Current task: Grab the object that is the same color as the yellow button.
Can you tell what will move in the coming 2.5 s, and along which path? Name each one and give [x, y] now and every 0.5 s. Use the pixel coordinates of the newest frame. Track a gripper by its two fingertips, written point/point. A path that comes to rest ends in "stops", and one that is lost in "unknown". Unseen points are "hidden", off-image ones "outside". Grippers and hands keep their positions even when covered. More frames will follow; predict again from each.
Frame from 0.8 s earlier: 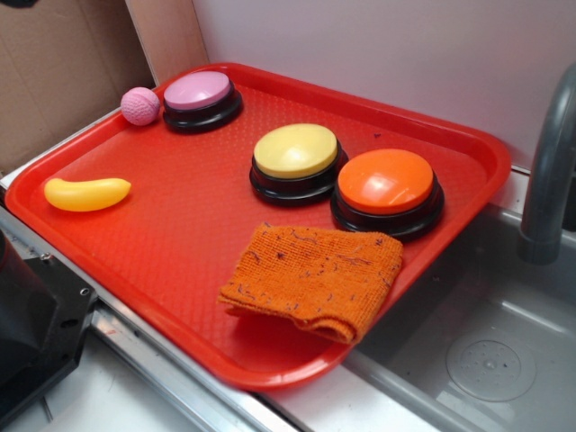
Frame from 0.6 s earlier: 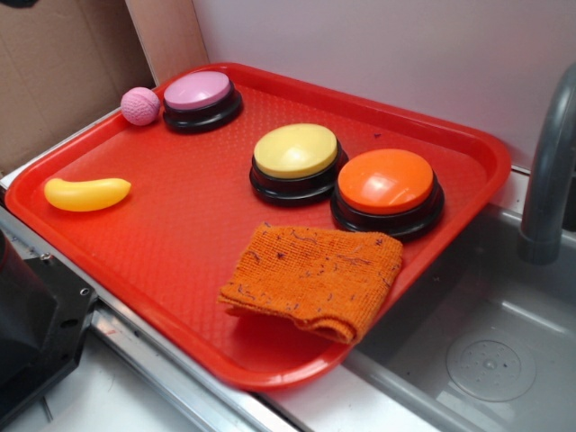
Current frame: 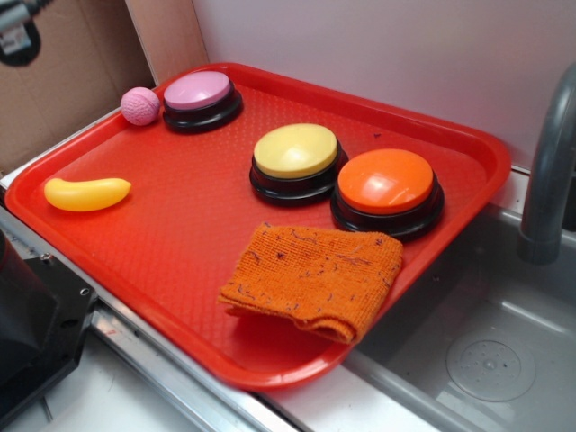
yellow toy banana: [87, 194] [87, 194] [87, 194] [87, 193] [83, 180] [81, 124]
robot's right gripper: outside/[28, 54] [27, 83]/[38, 126] [68, 162]/[71, 203] [103, 184]/[103, 223] [106, 188]/[106, 214] [103, 134]/[112, 155]

